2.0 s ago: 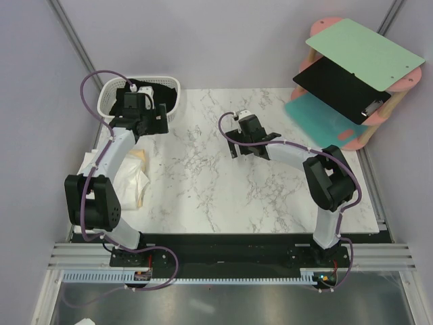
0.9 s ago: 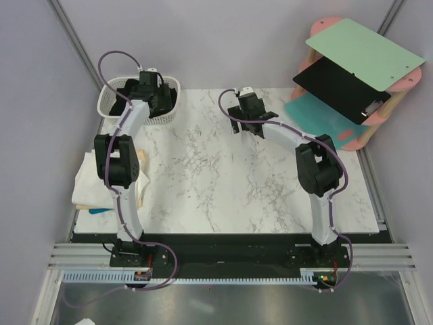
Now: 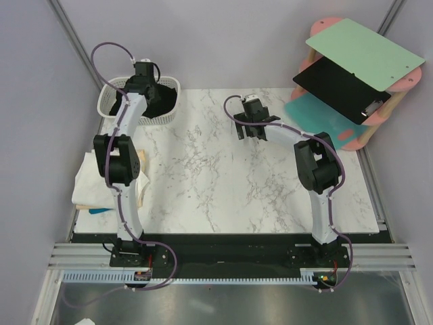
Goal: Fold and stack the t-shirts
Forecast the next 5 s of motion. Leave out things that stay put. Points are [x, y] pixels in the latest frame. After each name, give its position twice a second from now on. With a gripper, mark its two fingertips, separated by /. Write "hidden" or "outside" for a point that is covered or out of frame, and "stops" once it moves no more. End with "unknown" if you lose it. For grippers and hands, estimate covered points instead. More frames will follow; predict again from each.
black t-shirt: [147, 98] [147, 94] [147, 97] [147, 99] [147, 99] [147, 95] [155, 88] [220, 112] [228, 166] [219, 174] [215, 177]
robot's left gripper: [151, 99]/[151, 99] [139, 74]/[160, 70] [143, 94]/[165, 91] [143, 110]/[163, 107] [158, 113]/[158, 113] [153, 98]/[153, 98] [174, 70]/[174, 70] [215, 61]/[215, 61] [175, 106]/[175, 106] [138, 160]/[159, 150] [172, 162]/[195, 160]
robot's right gripper: [243, 133]/[263, 128] [249, 126]/[269, 123] [249, 127]/[269, 124] [248, 135]/[267, 132] [248, 134]/[267, 131] [248, 134]/[267, 132] [253, 130]/[273, 129] [273, 117]/[295, 120] [267, 123]/[288, 125] [260, 152]/[280, 154] [268, 163]/[284, 165]

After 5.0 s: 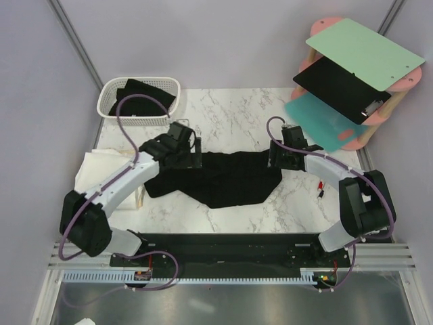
black t-shirt: [215, 177] [215, 177] [220, 173] [220, 169] [222, 174] [222, 175] [221, 174] [221, 174] [221, 174] [220, 171] [220, 170]
robot's left gripper: [175, 164]/[198, 163] [194, 172]/[199, 172] [185, 154]/[185, 154] [153, 144]/[153, 144] [120, 163]/[143, 156] [143, 158]/[165, 153] [161, 145]/[183, 144] [163, 149]/[182, 150] [171, 149]/[171, 149] [157, 131]/[157, 131] [150, 140]/[150, 140]
robot's right gripper: [268, 165]/[284, 166] [273, 167]/[273, 167] [276, 157]/[276, 157] [292, 155]/[292, 155] [294, 159]/[294, 159] [292, 157]/[292, 157] [291, 156]/[291, 156] [290, 156]/[290, 156] [290, 156]/[290, 156] [291, 147]/[291, 147] [282, 146]/[299, 151]

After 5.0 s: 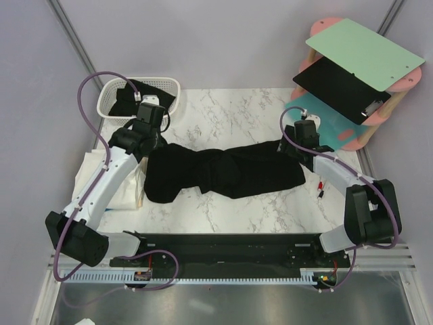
black t-shirt: [220, 170] [220, 170] [220, 170] [221, 169] [222, 168] [222, 167] [222, 166] [227, 157] [211, 146] [206, 168] [220, 185]
robot's left gripper: [150, 140]/[150, 140] [152, 146]/[152, 146] [152, 148]/[152, 148] [152, 148]/[152, 148] [153, 149]/[153, 149] [154, 150]/[154, 150] [154, 150]/[154, 150] [149, 132]/[149, 132] [123, 116]/[123, 116] [50, 127]/[50, 127] [106, 92]/[106, 92]
robot's right gripper: [282, 146]/[299, 151] [277, 157]/[286, 168] [276, 155]/[282, 167] [276, 148]/[282, 160] [275, 143]/[280, 154] [275, 138]/[280, 149] [276, 142]/[276, 142] [283, 116]/[283, 116] [304, 111]/[304, 111] [348, 130]/[348, 130] [333, 126]/[333, 126]

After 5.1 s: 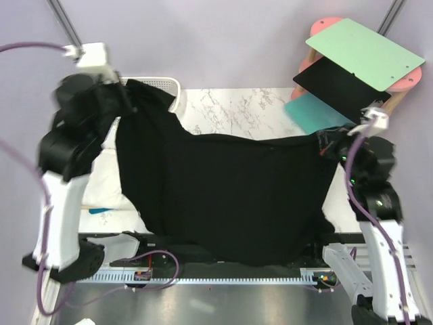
black t-shirt: [225, 188] [230, 187] [235, 185] [238, 191] [239, 195] stops
robot's left gripper: [130, 88]/[130, 88] [173, 98]/[173, 98] [162, 99]/[162, 99] [159, 140]/[159, 140] [160, 160]/[160, 160] [152, 178]/[170, 177] [168, 160]/[183, 159] [179, 153]/[193, 153] [185, 156]/[185, 156] [191, 171]/[191, 171] [185, 172]/[191, 173]
robot's right gripper: [319, 130]/[319, 130] [293, 136]/[293, 136] [292, 125]/[292, 125] [294, 145]/[294, 145] [297, 158]/[297, 158] [289, 166]/[306, 172] [289, 160]/[309, 167] [289, 160]/[309, 167] stops

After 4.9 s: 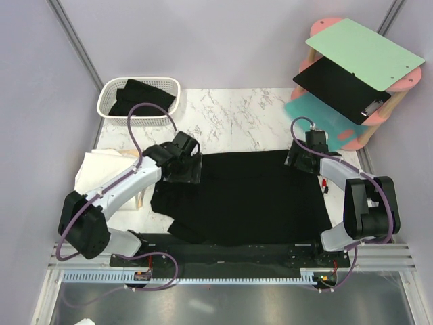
black t-shirt: [239, 196] [239, 196] [238, 191] [235, 180] [233, 172] stops
black-capped marker: [328, 183] [328, 183] [328, 183] hidden hidden [332, 175] hidden [332, 175] [332, 175] hidden hidden
robot's left gripper: [178, 180]/[198, 181] [183, 165]/[183, 165] [177, 168]/[177, 168] [178, 145]/[178, 145] [167, 144]/[180, 143] [163, 170]/[171, 168] [169, 182]/[169, 182] [169, 183]/[169, 183] [169, 188]/[169, 188] [173, 197]/[173, 197] [173, 204]/[173, 204]
robot's right gripper: [288, 162]/[307, 169] [292, 159]/[292, 159] [288, 153]/[288, 153] [285, 139]/[285, 139] [284, 142]/[295, 145] [292, 141]/[294, 142] [285, 135]/[285, 135] [296, 145]/[296, 145] [297, 155]/[297, 155] [270, 153]/[270, 153] [245, 147]/[245, 147]

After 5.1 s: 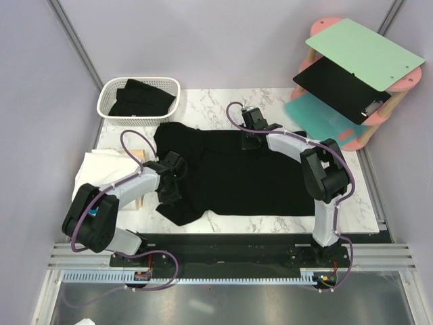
robot's left gripper: [173, 204]/[173, 204] [172, 205]/[172, 205] [169, 210]/[169, 210] [166, 219]/[166, 219] [176, 183]/[176, 183] [168, 167]/[168, 167] [168, 165]/[168, 165] [164, 158]/[164, 158] [157, 163]/[157, 163] [167, 186]/[167, 186] [171, 191]/[171, 191]
robot's right gripper: [244, 146]/[244, 146] [233, 138]/[233, 138] [238, 134]/[238, 134] [244, 129]/[244, 129] [241, 135]/[241, 135] [225, 155]/[225, 155] [208, 166]/[208, 166] [219, 174]/[219, 174] [229, 176]/[229, 176] [229, 175]/[229, 175] [234, 171]/[234, 171]

